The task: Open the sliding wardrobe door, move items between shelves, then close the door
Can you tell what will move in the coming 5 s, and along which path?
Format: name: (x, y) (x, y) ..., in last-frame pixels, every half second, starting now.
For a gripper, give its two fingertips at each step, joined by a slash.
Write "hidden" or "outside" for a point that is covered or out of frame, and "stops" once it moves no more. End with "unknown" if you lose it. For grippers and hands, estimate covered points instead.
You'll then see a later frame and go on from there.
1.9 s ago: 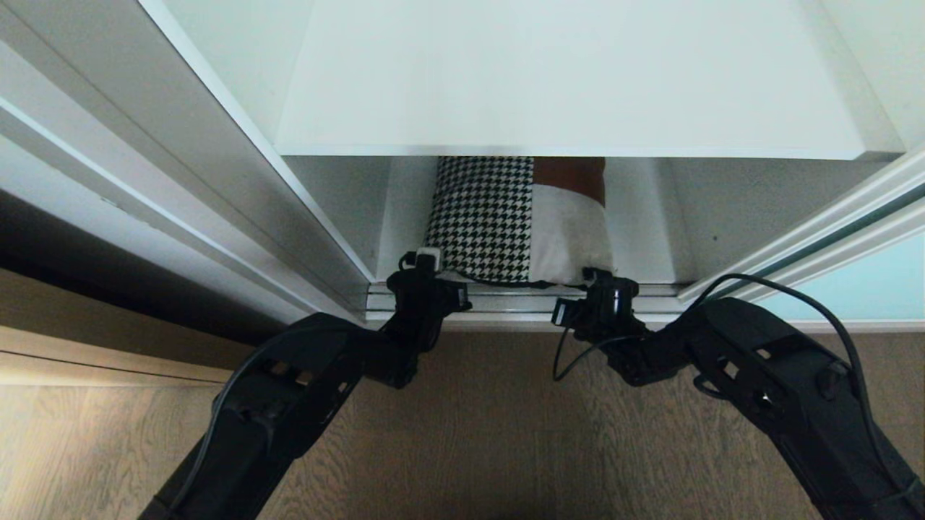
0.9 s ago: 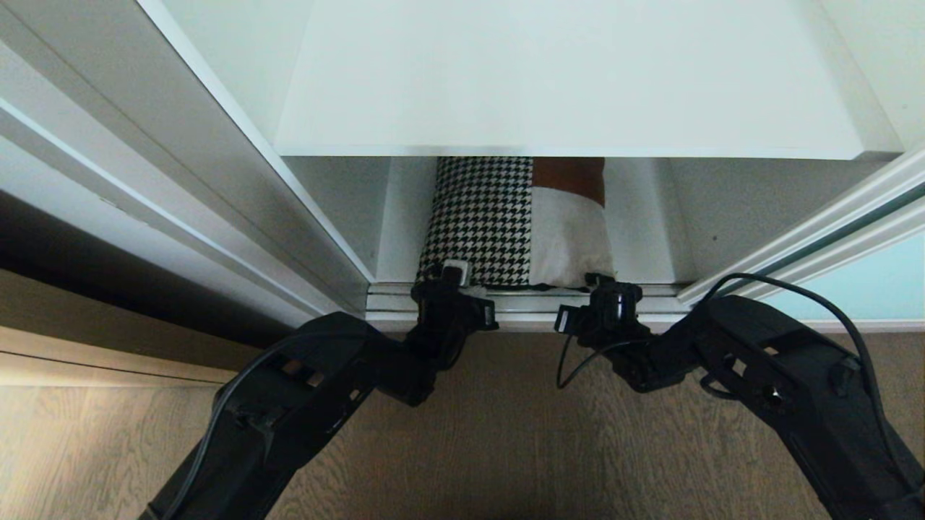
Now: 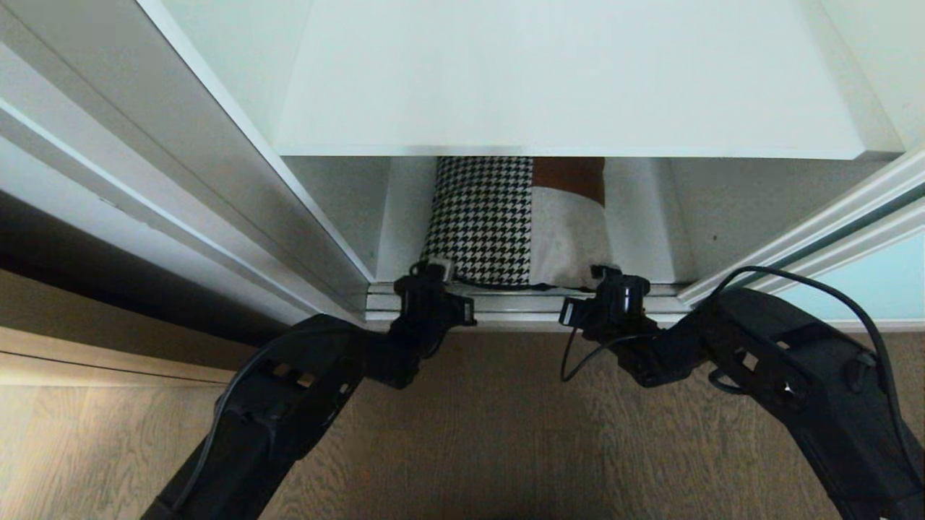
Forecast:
robot's left gripper: (461, 291)/(462, 291) (447, 266)/(447, 266) (449, 270)/(450, 270) (469, 275)/(470, 275) (440, 262)/(441, 262) (339, 245)/(340, 245) (148, 286)/(150, 285) outside outside outside outside
robot's right gripper: (563, 304)/(564, 304) (563, 305)/(564, 305) (565, 308)/(565, 309) (580, 313)/(581, 313) (609, 343)/(610, 343) (695, 370)/(696, 370) (863, 401)/(865, 401) outside outside stops

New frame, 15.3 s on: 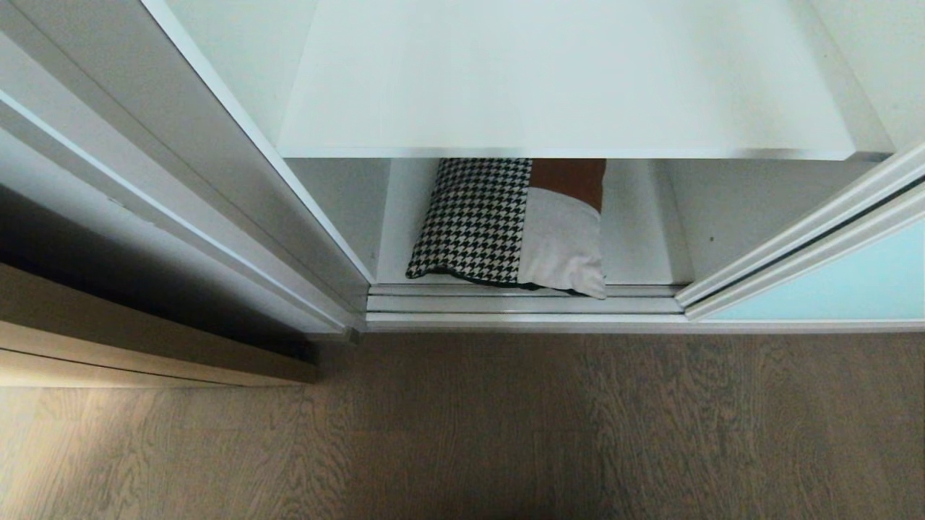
light blue sliding wardrobe door: (846, 273) (834, 259) (821, 235) (810, 218) (800, 207) (791, 197) stops

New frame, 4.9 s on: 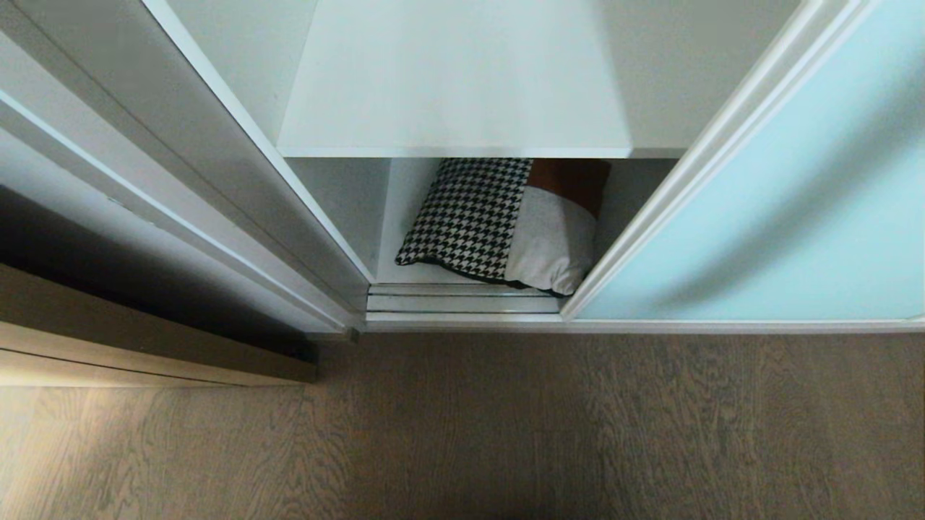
light blue sliding wardrobe door: (789, 196) (782, 190) (774, 186) stops

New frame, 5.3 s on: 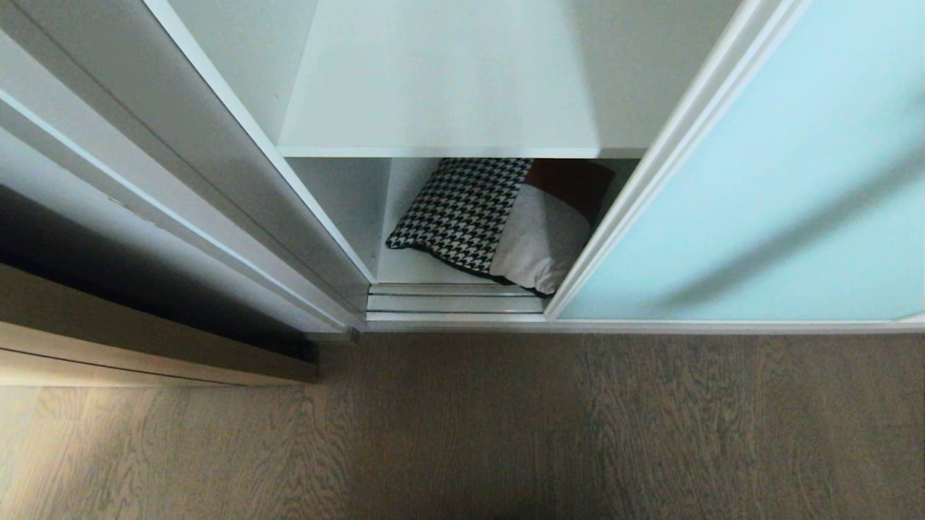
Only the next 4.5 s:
houndstooth patchwork cushion: (506, 211) (506, 211) (506, 211) (506, 211) (504, 209) (498, 200) stops
light blue sliding wardrobe door: (770, 183) (770, 183) (770, 183) (770, 183) (763, 179) (744, 169) (729, 163) (717, 159) (705, 156) (705, 156)
robot's right gripper: outside outside outside outside (784, 104)/(784, 104) (732, 83)/(733, 84) (708, 108)/(709, 108) outside/(924, 60) outside outside

